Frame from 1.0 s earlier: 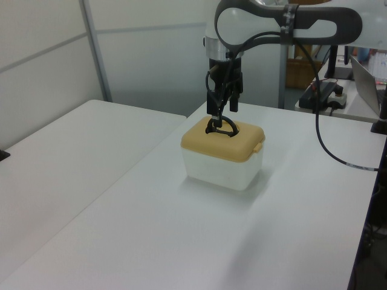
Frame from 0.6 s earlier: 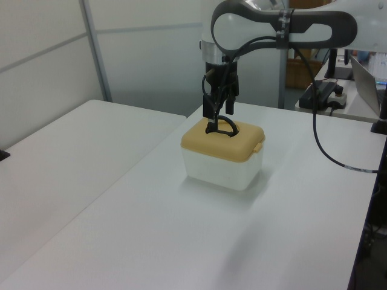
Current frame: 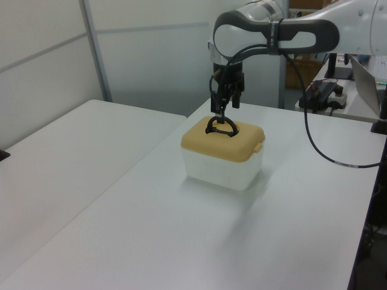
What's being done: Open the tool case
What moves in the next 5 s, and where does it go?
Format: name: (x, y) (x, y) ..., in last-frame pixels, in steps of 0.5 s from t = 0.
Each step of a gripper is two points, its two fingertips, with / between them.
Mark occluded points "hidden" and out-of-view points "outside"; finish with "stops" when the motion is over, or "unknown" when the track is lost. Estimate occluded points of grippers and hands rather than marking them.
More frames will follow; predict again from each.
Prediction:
tan lid with black handle: (223, 139) (223, 139) (223, 139) (223, 139) (223, 139) (222, 138) (222, 136) (212, 126) (195, 149) (187, 192) (182, 223)
gripper: (236, 108)/(222, 122) (234, 110)/(221, 124) (229, 112)/(217, 125) (234, 118)/(224, 130) (234, 121)/(228, 129) (227, 127)/(223, 131) (225, 128)/(224, 129) (219, 113)/(218, 114) (194, 131)/(193, 132) (192, 176)/(191, 178) (183, 212)/(182, 214)

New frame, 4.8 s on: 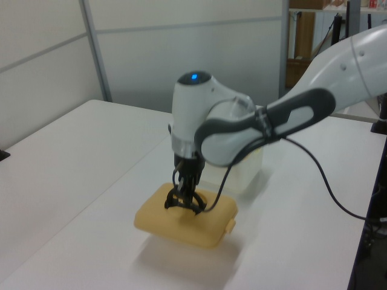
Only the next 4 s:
tan lid with black handle: (186, 215) (177, 234) (178, 237) stops
gripper: (188, 200)/(187, 202) (178, 221)/(177, 222) (178, 224)/(177, 226) (180, 218)/(172, 229) (180, 184)/(162, 203) (218, 122)/(198, 138) (225, 115)/(206, 130) (241, 107)/(225, 121) (238, 112)/(221, 125)

